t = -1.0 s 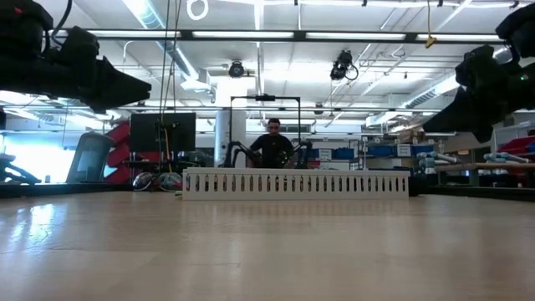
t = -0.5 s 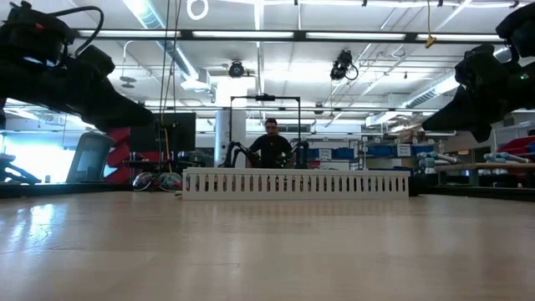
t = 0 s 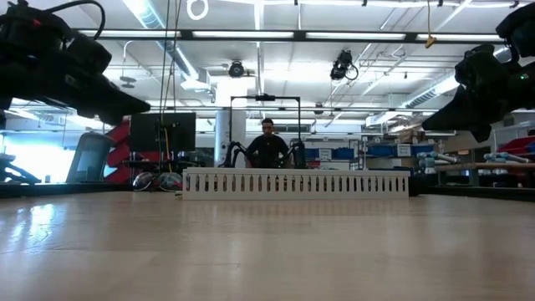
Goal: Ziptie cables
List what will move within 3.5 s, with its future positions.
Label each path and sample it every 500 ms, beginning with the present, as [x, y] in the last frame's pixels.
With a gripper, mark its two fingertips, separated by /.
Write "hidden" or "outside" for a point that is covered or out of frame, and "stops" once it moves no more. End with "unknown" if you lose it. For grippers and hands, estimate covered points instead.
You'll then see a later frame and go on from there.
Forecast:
robot's left gripper: [149, 110]/[149, 109] [147, 98]/[146, 97] [147, 89]/[146, 88] stops

